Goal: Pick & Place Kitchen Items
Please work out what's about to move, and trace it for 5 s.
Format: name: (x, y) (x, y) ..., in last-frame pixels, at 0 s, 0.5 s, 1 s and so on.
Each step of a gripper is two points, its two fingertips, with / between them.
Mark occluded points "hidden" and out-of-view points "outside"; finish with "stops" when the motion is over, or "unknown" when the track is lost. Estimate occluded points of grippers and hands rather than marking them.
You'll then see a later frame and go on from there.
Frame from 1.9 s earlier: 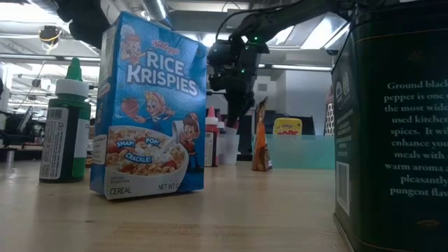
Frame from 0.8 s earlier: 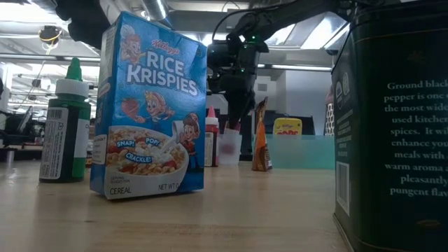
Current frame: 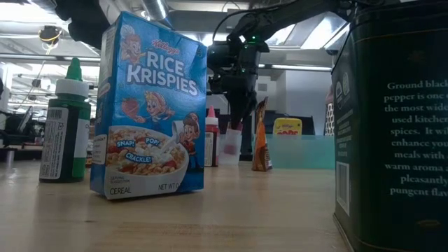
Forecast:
robot's left gripper: (115, 54)/(115, 41) (115, 54)/(114, 41) (112, 54)/(110, 38) (108, 57)/(106, 41) (97, 60)/(95, 42) (93, 58)/(91, 42) (122, 29)/(123, 6) (141, 7)/outside (152, 16)/outside (155, 22)/outside (157, 36)/(169, 15)
robot's right gripper: (235, 126)/(238, 128) (235, 125)/(239, 128) (240, 124)/(245, 127) (245, 83)/(251, 89) (250, 22)/(255, 37) outside outside outside outside outside outside

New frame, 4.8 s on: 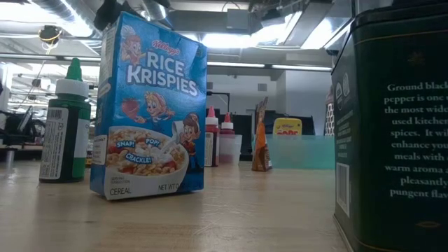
robot's left gripper: (156, 29)/(170, 8) (159, 43)/(170, 27) (169, 50)/(178, 40) (174, 48)/(182, 33) (176, 46)/(183, 31) (179, 59)/(189, 42) (193, 63)/(204, 43) (196, 53)/(203, 33) (195, 39)/(189, 13) (193, 26)/(184, 0) (191, 28)/(183, 2)
robot's right gripper: outside outside outside outside outside outside/(403, 29) outside/(409, 20) outside outside/(410, 26) outside/(395, 25) outside/(392, 19)

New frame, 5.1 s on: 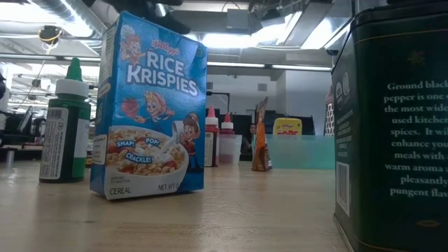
blue Frosted Flakes cereal box: hidden hidden hidden hidden hidden hidden hidden hidden hidden (336, 26) (322, 43)
robot's left gripper: (189, 30)/(181, 4) (185, 37)/(177, 11) (184, 37)/(176, 11) (183, 39)/(175, 13) (182, 40)/(174, 15) (179, 42)/(170, 16) (176, 42)/(165, 14) (176, 42)/(165, 14) (176, 41)/(165, 14) (173, 44)/(163, 16) (170, 47)/(164, 16)
robot's right gripper: outside/(403, 19) (440, 3)/(418, 49) (444, 9)/(421, 52) outside/(427, 82) outside/(426, 83) (426, 69)/(412, 83) (435, 70)/(422, 82) (445, 69)/(433, 78) (447, 50)/(437, 60) outside/(367, 4) (311, 25)/(310, 29)

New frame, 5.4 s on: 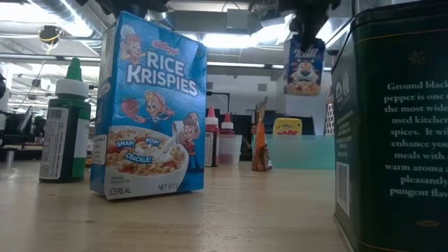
blue Frosted Flakes cereal box: (304, 65) (295, 101) (296, 127) (295, 132) (294, 138) stops
robot's left gripper: (172, 43)/(166, 12) (176, 45)/(175, 15) (180, 49)/(184, 24) (182, 48)/(185, 23) (181, 48)/(185, 22) (180, 48)/(184, 23) (179, 50)/(182, 26) (174, 51)/(175, 26) (169, 45)/(167, 19) (143, 24)/outside (123, 14)/outside
robot's right gripper: (303, 49)/(300, 52) (295, 86)/(293, 86) (296, 111)/(293, 111) (293, 125)/(291, 125) (293, 126)/(291, 125) (295, 126)/(291, 125) (297, 124)/(293, 123) (298, 107)/(296, 108) (294, 78)/(293, 84) (287, 24)/(286, 47) outside/(264, 0)

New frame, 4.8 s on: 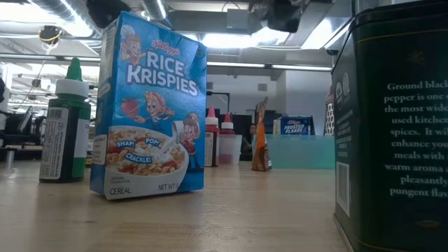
robot's left gripper: (129, 10)/outside (117, 15)/outside (115, 17)/outside (117, 19)/outside (131, 19)/outside (142, 18)/outside (128, 1)/outside outside outside outside outside
robot's right gripper: outside/(275, 21) outside outside outside outside outside outside outside outside outside outside

